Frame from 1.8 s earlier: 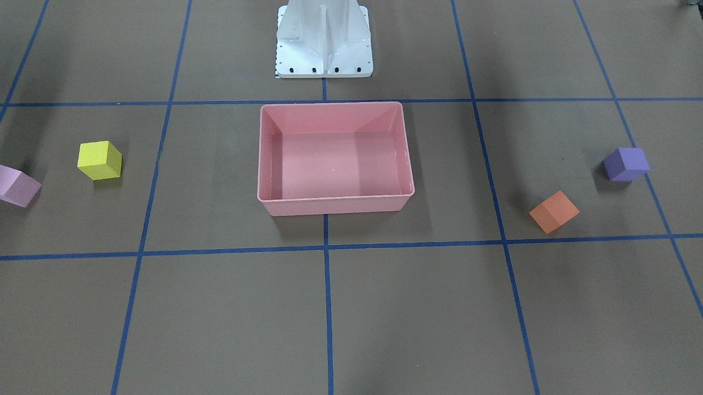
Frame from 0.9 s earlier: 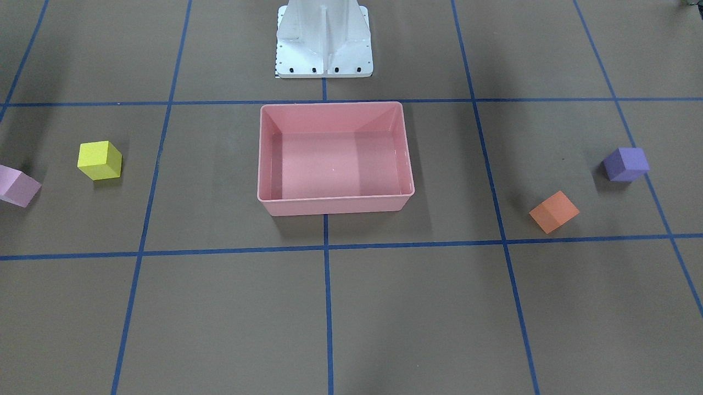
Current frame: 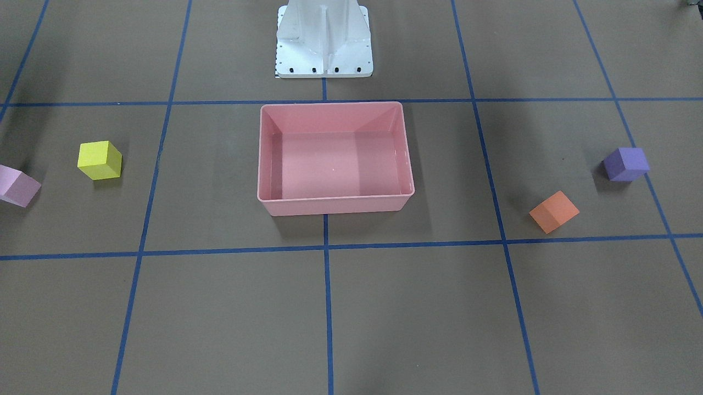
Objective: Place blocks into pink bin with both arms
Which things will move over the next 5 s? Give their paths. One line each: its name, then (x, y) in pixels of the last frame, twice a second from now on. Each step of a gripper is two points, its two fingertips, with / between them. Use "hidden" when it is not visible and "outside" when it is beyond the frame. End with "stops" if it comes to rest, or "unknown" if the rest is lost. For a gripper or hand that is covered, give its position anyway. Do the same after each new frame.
orange block: (554, 212) (554, 212) (554, 212) (554, 212) (554, 212) (553, 212) (550, 213) (537, 211) (520, 207) (435, 176) (369, 158)
robot's left gripper: outside (680, 193)/(637, 166) (611, 215)/(573, 189) (587, 233)/(553, 206) (574, 229)/(542, 202) (571, 227)/(540, 200) (563, 222)/(534, 196) (559, 221)/(537, 203) (531, 215)/(506, 200) (441, 184)/(415, 172) (384, 153)/(354, 144)

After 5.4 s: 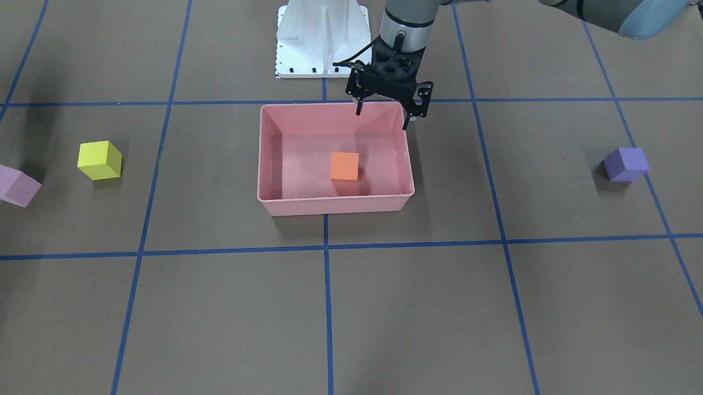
light pink block: (16, 187) (16, 187) (16, 187) (16, 187) (16, 187) (23, 188) (60, 193) (119, 185) (203, 159) (253, 151) (266, 162)
robot's left gripper: (404, 128)/(362, 114) (432, 119)/(389, 105) (433, 119)/(389, 105) (432, 120)/(389, 105) (433, 120)/(390, 106) (446, 126)/(402, 112) (529, 148)/(482, 130) (589, 160)/(546, 140) (613, 170)/(574, 149) (644, 174)/(605, 152) (666, 168)/(627, 148)
robot's right gripper: outside outside (2, 189)/outside (13, 191)/outside (22, 193)/outside (26, 197)/(1, 193) (67, 199)/(41, 200) (123, 192)/(95, 194) (223, 166)/(193, 169) (289, 150)/(259, 152) (312, 141)/(268, 144)

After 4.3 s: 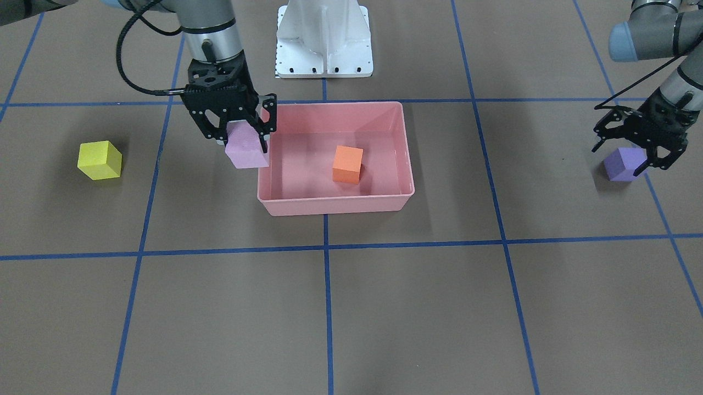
light pink block: (247, 146) (260, 157) (273, 168) (286, 179) stops
purple block: (626, 165) (626, 165) (626, 165) (626, 165) (627, 165) (627, 165) (628, 166) (598, 160) (558, 153) (508, 147) (411, 144)
robot's left gripper: (633, 174)/(595, 152) (651, 174)/(612, 152) (680, 153)/(640, 139) (681, 142)/(646, 139) (670, 158)/(636, 157) (654, 166)/(619, 163) (646, 168)/(613, 164) (637, 168)/(614, 164) (611, 163)/(585, 159) (513, 149)/(485, 145) (410, 146)/(381, 143)
robot's right gripper: (264, 152)/(234, 155) (306, 144)/(267, 147) (310, 141)/(265, 145) (290, 145)/(242, 149) (272, 148)/(223, 154) (246, 151)/(195, 158) (227, 156)/(176, 164) (174, 164)/(118, 175) (112, 173)/(55, 186) (87, 182)/(34, 195) (89, 191)/(40, 203)

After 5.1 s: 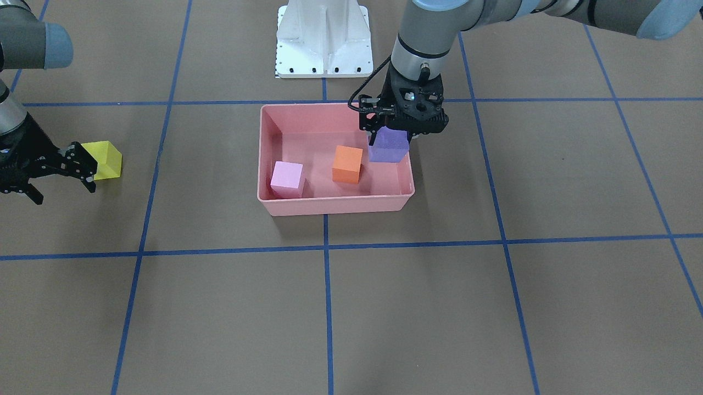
purple block: (389, 144) (379, 160) (370, 177) stops
yellow block: (100, 160) (100, 160) (100, 160) (98, 160) (97, 159) (103, 158) (150, 150) (197, 142) (244, 134) (286, 120) (296, 134)
robot's left gripper: (403, 145)/(373, 143) (424, 136)/(378, 129) (438, 130)/(391, 122) (438, 130)/(391, 122) (437, 130)/(391, 122) (439, 131)/(392, 123) (499, 146)/(451, 135) (605, 155)/(554, 141) (681, 148)/(628, 140) (698, 147)/(645, 139) (702, 146)/(652, 137)
robot's right gripper: (93, 191)/(44, 202) (97, 180)/(52, 189) (110, 172)/(68, 178) (105, 161)/(64, 166) (111, 157)/(71, 162) (113, 159)/(85, 163) (129, 161)/(102, 166) (179, 166)/(150, 169) (259, 135)/(229, 135) (305, 109)/(272, 109) (305, 110)/(259, 110)

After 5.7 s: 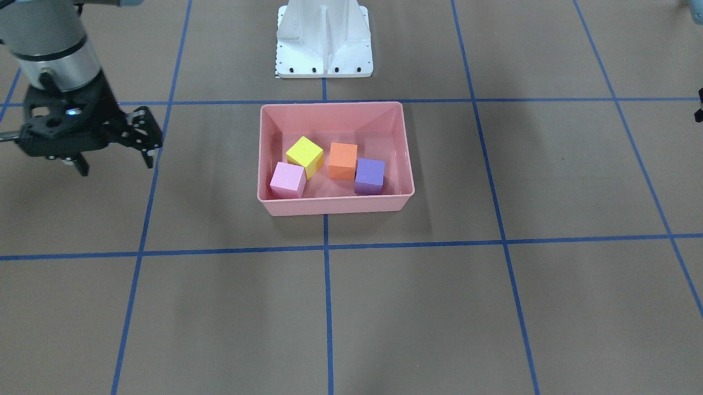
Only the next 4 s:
robot's left gripper: outside/(699, 120) outside stops
robot's right gripper: (150, 164)/(91, 172) outside outside outside outside outside stops

